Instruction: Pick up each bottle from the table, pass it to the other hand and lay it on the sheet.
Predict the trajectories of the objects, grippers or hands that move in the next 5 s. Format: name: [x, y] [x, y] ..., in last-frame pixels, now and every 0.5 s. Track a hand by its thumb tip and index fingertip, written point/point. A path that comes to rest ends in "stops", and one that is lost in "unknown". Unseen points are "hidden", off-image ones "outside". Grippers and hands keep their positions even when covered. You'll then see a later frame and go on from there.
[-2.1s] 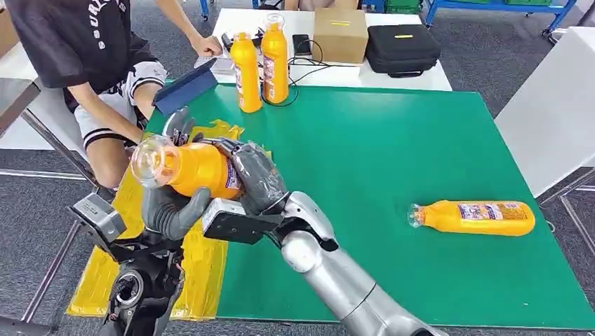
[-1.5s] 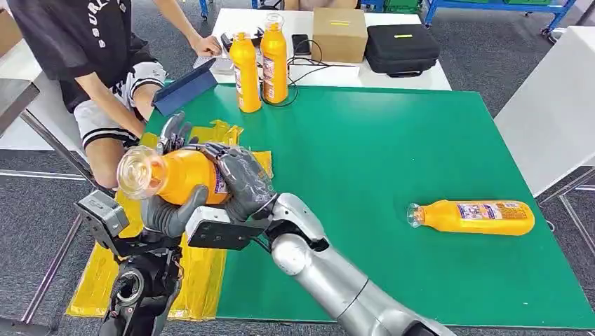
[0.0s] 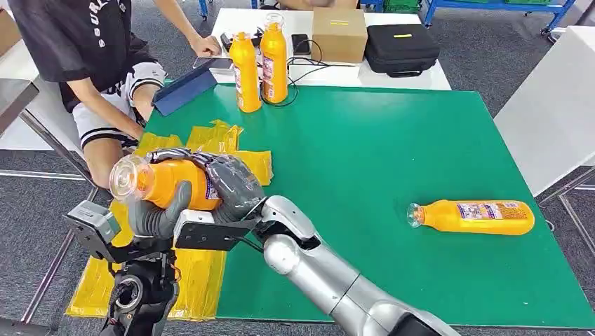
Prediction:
orange detergent bottle: [170, 184] [175, 193] [179, 202] [172, 204] [156, 201] [168, 201] [216, 213] [250, 222] [255, 224] [249, 225] [236, 226]
left robot hand: [186, 185]/[184, 151] [177, 182]/[172, 158] [169, 180]/[161, 165] [169, 180]/[154, 169] [174, 181]/[151, 170] [201, 192]/[178, 179] [253, 231]/[255, 208] [288, 254]/[304, 226] [292, 253]/[308, 224] [289, 250]/[304, 221] [281, 246]/[292, 216]
right robot hand: [191, 206]/[173, 154] [227, 196]/[239, 127] [263, 185]/[305, 101] [294, 177]/[355, 88] [320, 170]/[394, 85] [346, 161]/[432, 80] [358, 165]/[439, 88] [359, 166]/[432, 90] [348, 164]/[417, 86] [343, 163]/[411, 84] [337, 165]/[399, 85]
human hand on the left: [149, 136]/[149, 147] [147, 137]/[146, 149] [146, 139]/[143, 151] [138, 149]/[134, 161] [127, 162]/[121, 178] [123, 171]/[114, 190] stops

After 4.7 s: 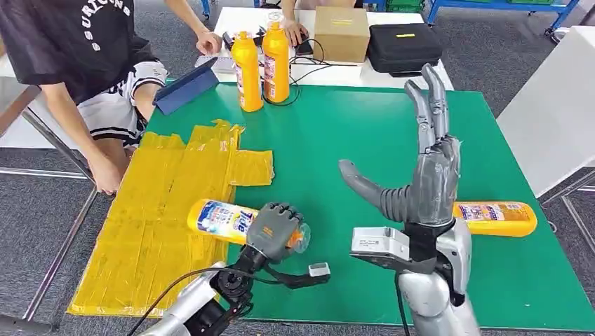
orange detergent bottle: [245, 226] [229, 226] [221, 219] [221, 218] [221, 225] [221, 225] [221, 225] [221, 217] [214, 161] [200, 58] [213, 68]
left robot hand: [286, 249]/[301, 219] [278, 243]/[286, 214] [273, 230]/[274, 194] [271, 213]/[269, 170] [271, 198]/[268, 149] [221, 173]/[189, 110] [194, 180]/[160, 111] [191, 179]/[157, 110] [192, 176]/[157, 108] [194, 170]/[156, 105] [201, 173]/[162, 109]
right robot hand: [342, 163]/[409, 84] [333, 166]/[392, 86] [327, 167]/[382, 87] [328, 165]/[381, 87] [331, 162]/[384, 87] [401, 170]/[415, 106] [468, 199]/[481, 138] [495, 207]/[505, 167] [502, 220]/[509, 184] [498, 224]/[506, 185] [478, 230]/[483, 192]
human hand on the left: [124, 174]/[114, 193] [124, 174]/[114, 193] [124, 174]/[114, 193] [124, 174]/[114, 193] [124, 174]/[114, 193] [124, 174]/[115, 191] [143, 125]/[139, 136] [216, 189]/[214, 210] [204, 152]/[204, 175] [202, 67]/[216, 84] [207, 65]/[227, 91]
human hand on the right: [209, 52]/[220, 50] [209, 52]/[220, 50] [209, 52]/[220, 50] [210, 34]/[220, 36] [212, 3]/[219, 12] [228, 26]/[236, 20] stops

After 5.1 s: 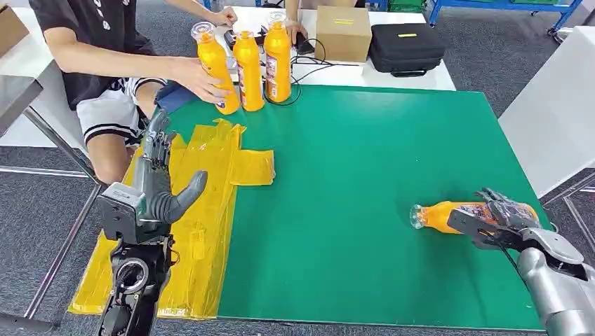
orange detergent bottle: [475, 217] [472, 217] [472, 217] [470, 217] [417, 164] [358, 123] [295, 120] [235, 135] [203, 153] [198, 158] [207, 155]
left robot hand: [203, 174]/[164, 110] [207, 174]/[168, 111] [210, 176]/[172, 111] [211, 173]/[174, 110] [210, 175]/[171, 110] [217, 182]/[180, 109] [227, 188]/[192, 111] [231, 187]/[197, 106] [227, 181]/[189, 90] [230, 177]/[194, 95] [240, 173]/[218, 112]
right robot hand: [474, 231]/[479, 193] [468, 230]/[467, 201] [468, 232]/[468, 201] [468, 233]/[467, 202] [416, 189]/[430, 152] [356, 156]/[381, 110] [297, 155]/[319, 102] [251, 169]/[259, 113] [233, 185]/[224, 129] [226, 187]/[216, 133] [226, 184]/[221, 130]
human hand on the left: [208, 65]/[229, 92] [208, 71]/[225, 97] [173, 38]/[187, 32] [162, 74]/[165, 86] [161, 70]/[165, 82] [159, 73]/[161, 85] [161, 73]/[168, 82] [163, 72]/[172, 79] [162, 73]/[170, 82] [165, 71]/[177, 77] [164, 71]/[175, 77]
human hand on the right: [228, 26]/[236, 20] [228, 26]/[236, 20] [227, 28]/[235, 22] [226, 29]/[234, 23] [224, 28]/[232, 22] [224, 28]/[232, 22] [224, 28]/[232, 22] [223, 27]/[232, 22] [213, 34]/[225, 31] [201, 49]/[214, 46] [199, 52]/[212, 49]

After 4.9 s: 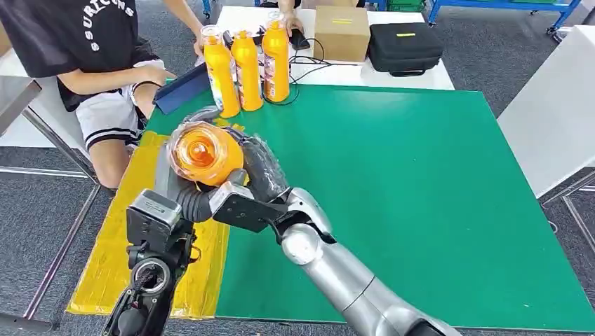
orange detergent bottle: [207, 155] [205, 154] [194, 151] [154, 152] [120, 165] [219, 180] [225, 186] [231, 192] [235, 194] [237, 191] [238, 188]
left robot hand: [241, 174]/[218, 110] [238, 171]/[218, 120] [228, 166]/[207, 119] [194, 160]/[162, 118] [181, 173]/[139, 129] [261, 201]/[255, 157] [261, 209]/[260, 165] [261, 217]/[265, 174] [249, 210]/[250, 161] [226, 185]/[213, 123] [208, 167]/[185, 96]
right robot hand: [226, 184]/[221, 130] [224, 183]/[221, 128] [235, 180]/[243, 119] [284, 170]/[331, 94] [355, 159]/[436, 93] [389, 147]/[472, 98] [384, 143]/[466, 93] [378, 139]/[460, 87] [373, 145]/[453, 87] [368, 161]/[447, 93] [363, 173]/[442, 97]
human hand on the left: [165, 71]/[176, 77] [163, 71]/[174, 77] [163, 71]/[173, 77] [163, 71]/[173, 77] [163, 72]/[173, 77] [162, 72]/[170, 79] [162, 72]/[171, 79] [162, 72]/[171, 79] [175, 91]/[179, 102] [204, 130]/[196, 152] [225, 159]/[208, 188]

